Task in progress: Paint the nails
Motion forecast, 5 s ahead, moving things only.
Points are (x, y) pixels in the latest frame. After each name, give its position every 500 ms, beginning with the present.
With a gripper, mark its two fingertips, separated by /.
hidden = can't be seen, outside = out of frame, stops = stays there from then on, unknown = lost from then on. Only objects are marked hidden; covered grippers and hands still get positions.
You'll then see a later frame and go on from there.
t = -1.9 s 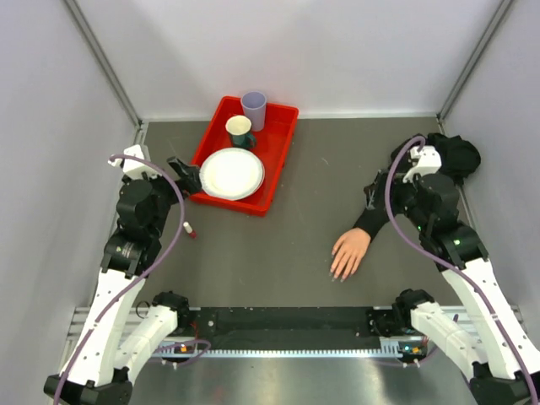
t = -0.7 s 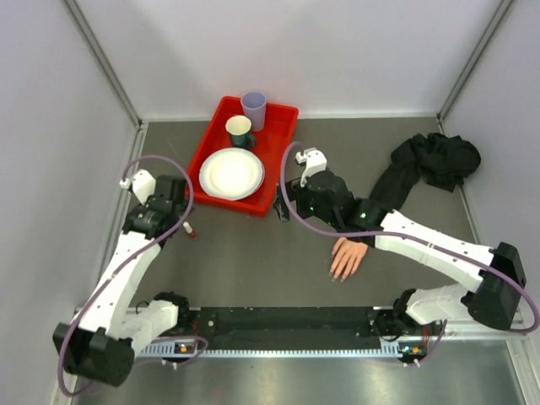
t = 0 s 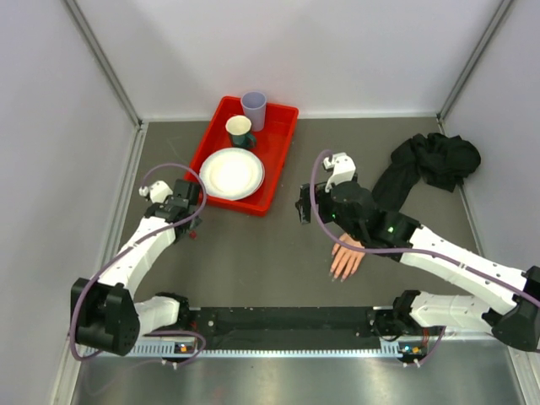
red nail polish bottle: (192, 234) (192, 234) (235, 245) (274, 253) (284, 255) (284, 255) hidden hidden (294, 238) (307, 252) (312, 264)
robot's left gripper: (175, 234)/(188, 224) (182, 229)/(185, 227) (225, 234)/(228, 234) (273, 244)/(276, 245) (270, 235)/(291, 243) (206, 213)/(232, 210) (193, 220)/(215, 215) (199, 224)/(220, 219) (216, 226)/(238, 226) (283, 242)/(295, 263) (304, 255)/(305, 278)
robot's right gripper: (297, 203)/(328, 194) (299, 207)/(330, 198) (302, 221)/(331, 210) (305, 243)/(329, 229) (313, 240)/(338, 229) (289, 245)/(312, 235) (279, 251)/(289, 245) (277, 249)/(285, 245) (284, 242)/(287, 241) (316, 238)/(317, 237) (321, 257)/(322, 255)

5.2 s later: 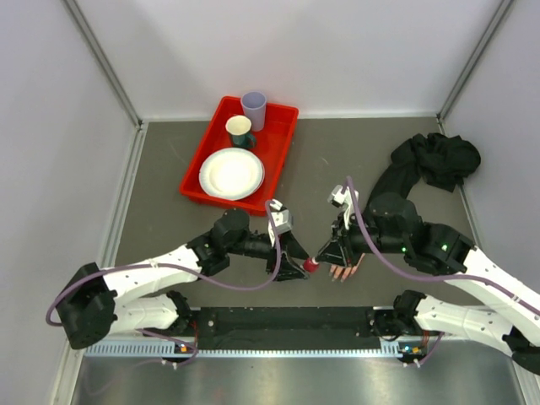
red nail polish bottle: (310, 266) (308, 264) (306, 258) (302, 235) (299, 232) (297, 238) (296, 245) (297, 248) (296, 242) (293, 230) (293, 231)
white polish brush cap: (318, 258) (316, 256) (314, 250) (309, 225) (306, 221) (305, 229) (303, 237) (304, 238) (303, 231) (299, 220) (299, 222)
robot's left gripper: (309, 258)/(310, 276) (313, 263)/(313, 273) (313, 266)/(312, 272) (307, 235)/(311, 241) (301, 229)/(305, 234) (302, 231)/(305, 237) (300, 237)/(304, 243) (306, 276)/(305, 283) (308, 257)/(309, 264) (297, 229)/(301, 235) (296, 229)/(300, 235)
robot's right gripper: (317, 255)/(318, 253) (313, 252)/(314, 250) (312, 252)/(313, 250) (310, 229)/(323, 226) (305, 225)/(315, 224) (300, 224)/(306, 224) (299, 229)/(302, 228) (300, 264)/(300, 260) (301, 249)/(308, 234) (302, 211)/(316, 208) (295, 222)/(305, 220)

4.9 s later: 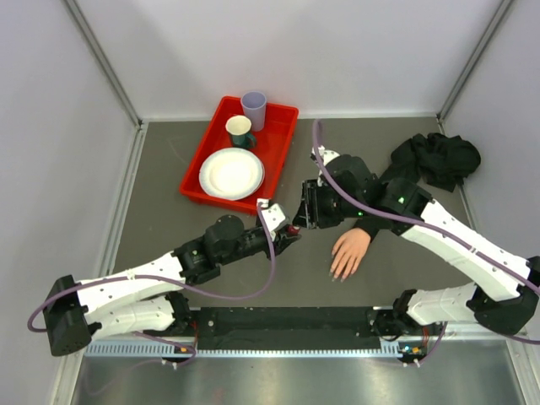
red nail polish bottle: (293, 230) (293, 234) (294, 245) (299, 264) (301, 263) (298, 252) (295, 241) (294, 247) (298, 261) (300, 245) (296, 234)
white polish brush cap: (299, 222) hidden hidden (306, 254) (310, 256) hidden hidden (302, 243) (304, 250) (307, 233) hidden
robot's left gripper: (296, 229)/(300, 235) (297, 231)/(300, 238) (297, 236)/(300, 243) (307, 275)/(306, 282) (310, 257)/(311, 264) (301, 235)/(304, 242) (300, 237)/(303, 243) (300, 241)/(303, 248) (306, 274)/(305, 281) (309, 254)/(310, 261) (301, 232)/(305, 239)
robot's right gripper: (295, 221)/(306, 219) (296, 226)/(300, 225) (296, 230)/(299, 228) (302, 263)/(302, 259) (305, 252)/(312, 234) (300, 226)/(314, 222) (297, 231)/(306, 228) (299, 234)/(302, 233) (303, 261)/(303, 258) (302, 249)/(312, 234) (298, 224)/(311, 219)

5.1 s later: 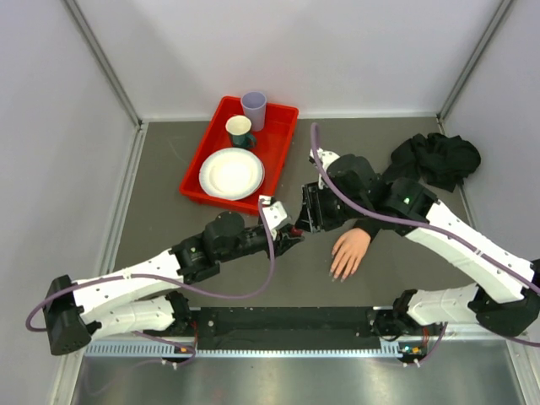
red nail polish bottle: (295, 233) (295, 239) (295, 261) (300, 261) (299, 252) (298, 243) (298, 247) (302, 269) (301, 254) (298, 233) (298, 234)
white polish brush cap: hidden hidden (303, 250) (308, 249) (306, 242) (304, 235) (304, 239) (308, 259) hidden hidden hidden
robot's left gripper: (300, 230)/(303, 237) (299, 236)/(302, 242) (304, 269)/(304, 277) (309, 260)/(309, 267) (304, 238)/(307, 245) (302, 236)/(305, 243) (301, 251)/(303, 258) (309, 282)/(308, 289) (305, 236)/(308, 242) (302, 230)/(306, 237) (303, 232)/(306, 238)
robot's right gripper: (297, 225)/(309, 222) (299, 229)/(302, 228) (300, 259)/(301, 256) (301, 256)/(305, 243) (298, 224)/(312, 219) (300, 227)/(304, 225) (300, 239)/(302, 237) (304, 266)/(304, 263) (305, 234)/(320, 224) (297, 227)/(308, 224) (302, 225)/(305, 223)

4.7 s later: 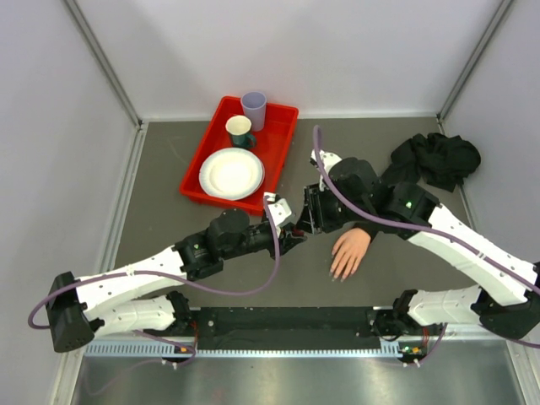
red nail polish bottle: (298, 233) (299, 235) (301, 263) (305, 263) (307, 246) (306, 244) (303, 263) (301, 276) (301, 258) (300, 242) (302, 246)
white polish brush cap: hidden hidden (309, 264) hidden hidden hidden hidden (306, 264) (306, 248) (305, 233) (308, 236)
robot's left gripper: (302, 231)/(306, 237) (303, 236)/(306, 242) (310, 279)/(309, 285) (312, 266)/(312, 273) (311, 245)/(314, 251) (311, 243)/(313, 249) (311, 271)/(310, 278) (310, 282)/(308, 289) (308, 244)/(310, 251) (305, 242)/(307, 248) (309, 267)/(309, 274)
robot's right gripper: (298, 226)/(307, 223) (302, 227)/(305, 226) (305, 265)/(305, 262) (304, 258)/(306, 251) (306, 235)/(319, 229) (310, 235)/(312, 234) (305, 260)/(306, 257) (303, 269)/(303, 265) (305, 238)/(318, 228) (302, 232)/(305, 229) (304, 253)/(305, 250)

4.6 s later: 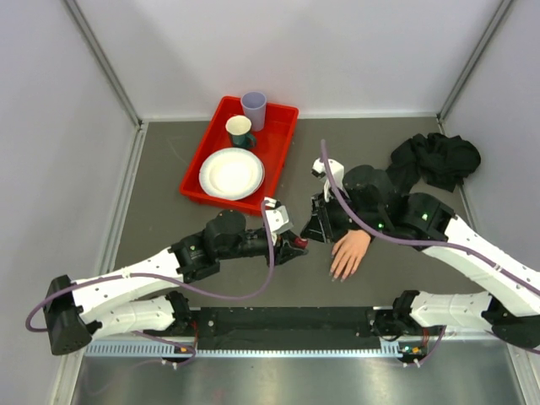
red nail polish bottle: (300, 243) (303, 248) (306, 252) (308, 256) (308, 254) (308, 253) (308, 253) (308, 252) (308, 252) (306, 249) (296, 236)
white polish brush cap: (305, 235) (309, 237) (313, 240) (316, 242) (319, 239) (320, 237) (322, 236) (324, 236) (327, 235) (339, 231) (362, 234)
robot's left gripper: (305, 244)/(308, 250) (310, 282)/(309, 289) (311, 270)/(310, 277) (313, 260)/(314, 267) (313, 257)/(314, 264) (313, 257)/(314, 264) (313, 257)/(314, 264) (313, 257)/(314, 264) (313, 256)/(314, 263) (312, 254)/(313, 261) (299, 236)/(302, 243)
robot's right gripper: (303, 233)/(305, 231) (305, 264)/(305, 261) (306, 255)/(307, 252) (312, 244)/(314, 241) (315, 241)/(316, 238) (316, 239)/(318, 236) (317, 239)/(319, 236) (319, 238)/(321, 235) (322, 237)/(324, 234) (331, 233)/(334, 230) (358, 237)/(362, 236)

